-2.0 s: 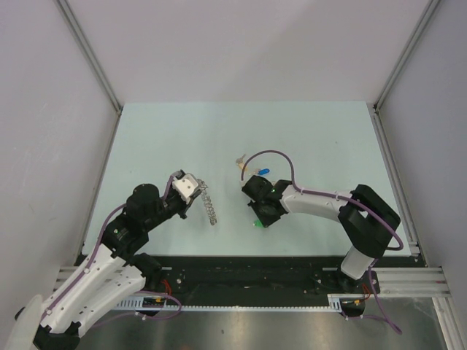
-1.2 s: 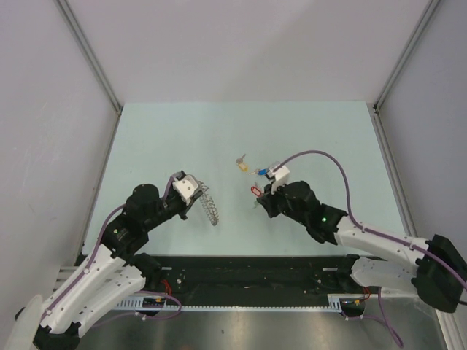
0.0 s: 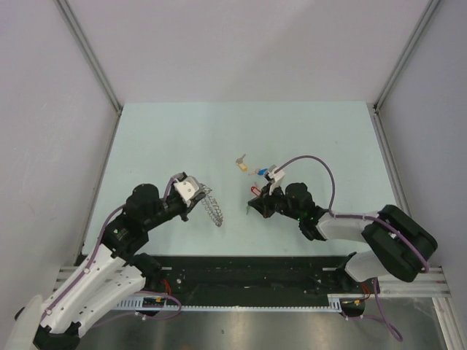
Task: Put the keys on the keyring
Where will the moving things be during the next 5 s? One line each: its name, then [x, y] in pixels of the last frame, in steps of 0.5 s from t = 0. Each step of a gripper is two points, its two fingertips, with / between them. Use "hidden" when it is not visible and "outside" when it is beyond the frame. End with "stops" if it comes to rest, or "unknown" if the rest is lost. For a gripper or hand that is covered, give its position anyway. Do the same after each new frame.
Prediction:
large metal keyring with wire loops: [211, 206] [207, 202] [205, 201] [197, 199] [196, 200] [194, 200] [193, 201] [194, 201] [196, 202] [211, 198] [224, 194]
key with green tag: [249, 209] [236, 207] [234, 216] [233, 216] [233, 216] [233, 216] [234, 215] [237, 206] [240, 197] [246, 189] [249, 184]
robot's left gripper: [205, 194]/[205, 194] [202, 192]/[202, 192] [199, 190]/[199, 190] [192, 188]/[192, 188] [183, 188]/[183, 188] [183, 188]/[183, 188] [183, 189]/[183, 189] [183, 189]/[183, 189] [187, 190]/[187, 190] [202, 185]/[202, 185] [218, 180]/[218, 180]
robot's right gripper: [249, 202]/[249, 202] [237, 205]/[237, 205] [234, 208]/[238, 204] [231, 191]/[236, 186] [235, 204]/[239, 199] [232, 206]/[235, 202] [234, 209]/[236, 207] [234, 209]/[234, 209] [238, 197]/[238, 197] [241, 187]/[241, 187] [250, 176]/[250, 176]

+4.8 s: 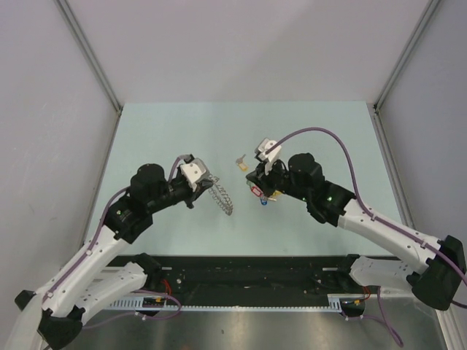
large metal keyring with wire loops: [220, 195] [228, 193] [231, 202] [231, 209] [232, 212] [232, 213] [236, 216] stops
key with green tag: [250, 184] [247, 185] [241, 197] [240, 200] [241, 202] [244, 204] [243, 206] [242, 207] stops
robot's left gripper: [212, 183]/[212, 183] [224, 184]/[224, 184] [227, 193]/[227, 193] [228, 195]/[228, 195] [225, 200]/[225, 200] [230, 205]/[230, 205] stops
robot's right gripper: [247, 176]/[247, 176] [249, 177]/[249, 177] [241, 189]/[241, 189] [239, 193]/[239, 193] [239, 194]/[239, 194] [245, 195]/[245, 195] [243, 199]/[243, 199] [241, 200]/[241, 200] stops

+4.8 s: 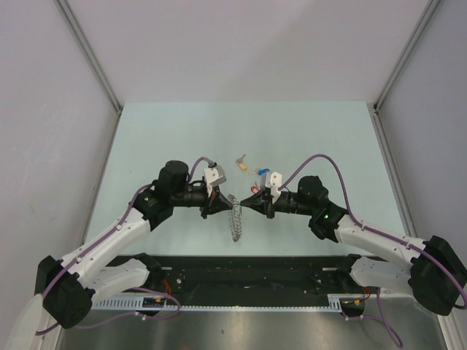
large metal keyring with wire loops: [234, 217] [235, 218] [235, 219] [236, 219] [237, 218] [236, 217] [237, 220] [239, 224] [237, 226] stops
key with green tag: [241, 209] [240, 209] [240, 209] [240, 209] [241, 209] [241, 209] [241, 210] [243, 213] [245, 219] stops
robot's left gripper: [232, 206]/[232, 206] [232, 207]/[232, 207] [233, 207]/[233, 207] [233, 207]/[233, 207] [233, 207]/[233, 207] [233, 208]/[233, 208] [233, 209]/[233, 209] [236, 215]/[236, 215] [235, 218]/[235, 218] stops
robot's right gripper: [240, 203]/[240, 203] [240, 203]/[240, 203] [240, 201]/[240, 201] [240, 202]/[240, 202] [240, 202]/[240, 202] [239, 203]/[239, 203] [240, 202]/[240, 202] [244, 205]/[244, 205] [245, 214]/[245, 214] stops

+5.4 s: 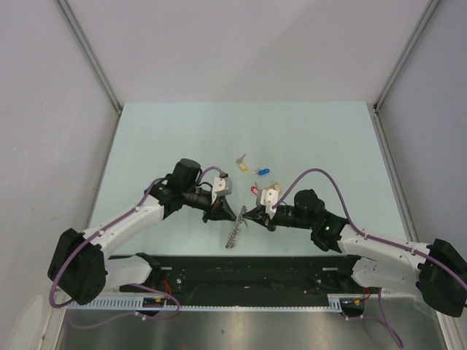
large metal keyring with wire loops: [236, 227] [237, 227] [238, 227] [238, 227] [238, 227] [238, 227] [238, 227] [238, 227] [239, 220] [221, 208] [205, 208]
key with green tag: [245, 219] [245, 219] [245, 219] [245, 219] [245, 219] [244, 219] [242, 220] [242, 222] [243, 225] [251, 224] [259, 231]
robot's left gripper: [236, 219]/[236, 219] [236, 218]/[236, 218] [236, 218]/[236, 218] [236, 218]/[236, 218] [236, 218]/[236, 218] [236, 218]/[236, 218] [237, 217]/[237, 217] [236, 216]/[236, 216] [237, 210]/[237, 210] [221, 198]/[221, 198] [197, 193]/[197, 193]
robot's right gripper: [243, 215]/[243, 215] [242, 215]/[242, 215] [242, 215]/[242, 215] [242, 215]/[242, 215] [242, 215]/[242, 215] [242, 215]/[242, 215] [240, 215]/[240, 215] [241, 216]/[241, 216] [242, 219]/[242, 219] [249, 217]/[249, 217] [258, 228]/[258, 228]

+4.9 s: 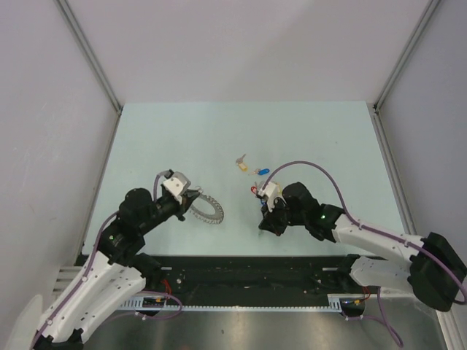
large metal keyring with wire loops: [206, 208] [201, 207] [195, 206] [196, 204] [195, 206] [193, 206] [191, 205] [191, 205] [194, 204] [192, 204] [189, 205]
key with green tag: [260, 231] [252, 232] [241, 225] [231, 218] [229, 215] [228, 214] [229, 214] [230, 214] [230, 215] [235, 213] [235, 207]
robot's left gripper: [199, 192]/[199, 192] [191, 192]/[191, 192] [189, 191]/[189, 191] [188, 191]/[188, 191] [187, 191]/[187, 191] [187, 191]/[187, 191] [185, 190]/[185, 190] stops
robot's right gripper: [259, 227]/[259, 227] [249, 229]/[249, 229] [238, 220]/[238, 220] [227, 213]/[227, 213] [224, 213]/[228, 208] [229, 210]/[236, 200] [223, 203]/[228, 197] [224, 211]/[229, 207] [225, 211]/[225, 211] [234, 212]/[234, 212] [234, 202]/[234, 202]

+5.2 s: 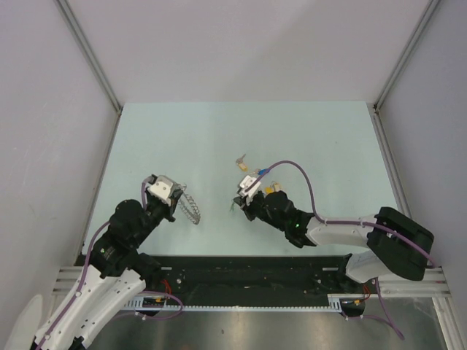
key with green tag: [233, 205] [246, 208] [245, 211] [238, 214] [236, 215] [236, 212] stops
robot's right gripper: [235, 198]/[235, 198] [247, 202]/[247, 202] [251, 214]/[251, 214] [236, 209]/[236, 209] [235, 209]/[235, 209] [241, 216]/[242, 215] [222, 202]/[229, 196] [224, 211]/[228, 207] [230, 211]/[234, 207] stops

